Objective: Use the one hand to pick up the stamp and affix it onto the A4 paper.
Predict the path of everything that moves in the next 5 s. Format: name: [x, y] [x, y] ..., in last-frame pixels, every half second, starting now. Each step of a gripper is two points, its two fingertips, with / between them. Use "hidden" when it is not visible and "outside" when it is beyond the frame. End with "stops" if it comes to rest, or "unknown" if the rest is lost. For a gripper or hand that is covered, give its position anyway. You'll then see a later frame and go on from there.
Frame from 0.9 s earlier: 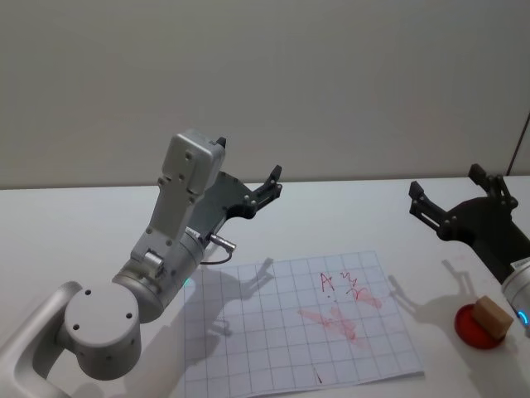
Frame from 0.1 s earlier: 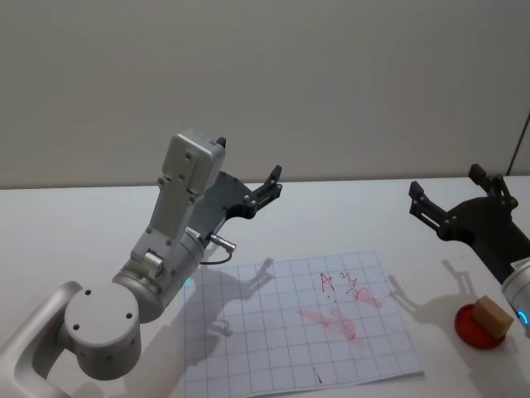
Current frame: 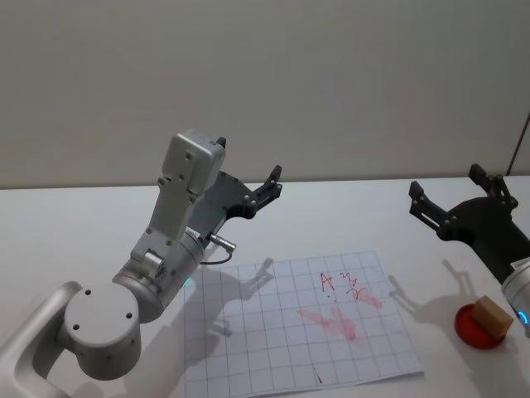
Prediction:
wooden block stamp: [493, 317] [493, 317] [493, 317] [493, 317] [493, 317] [493, 317] [493, 317] [493, 316] [495, 312] [480, 299] [434, 294]
robot's right gripper: [413, 190]/[469, 173] [413, 190]/[469, 173] [413, 190]/[469, 173] [440, 209]/[497, 190] [480, 275]/outside [496, 322]/outside [485, 331]/outside [485, 327]/[515, 307] [494, 322]/[505, 315] [484, 312]/[494, 305] [436, 296]/[445, 288]

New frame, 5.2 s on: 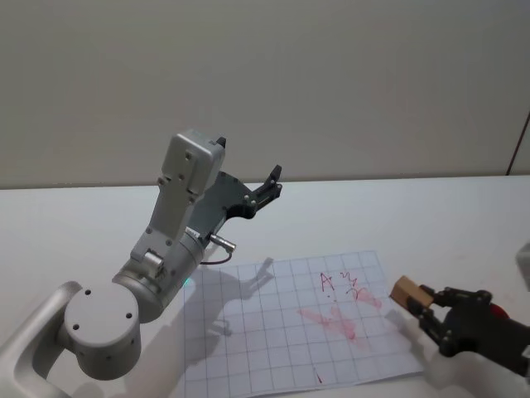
wooden block stamp: [412, 295] [380, 309] [367, 305] [365, 291] [405, 242] [475, 242] [509, 277] [519, 302] [509, 304] [499, 306] [495, 310]
gridded A4 paper with red marks: [294, 324] [286, 324] [281, 321] [278, 316] stops
robot's right gripper: [413, 304]/[421, 296] [375, 325]/[383, 317] [363, 330]/[370, 322] [360, 312]/[368, 304] [398, 247]/[407, 241] [471, 245]/[482, 239] [518, 295]/[528, 289] [522, 316]/outside [511, 314]/[522, 309] [494, 316]/[505, 311] [479, 318]/[503, 306]

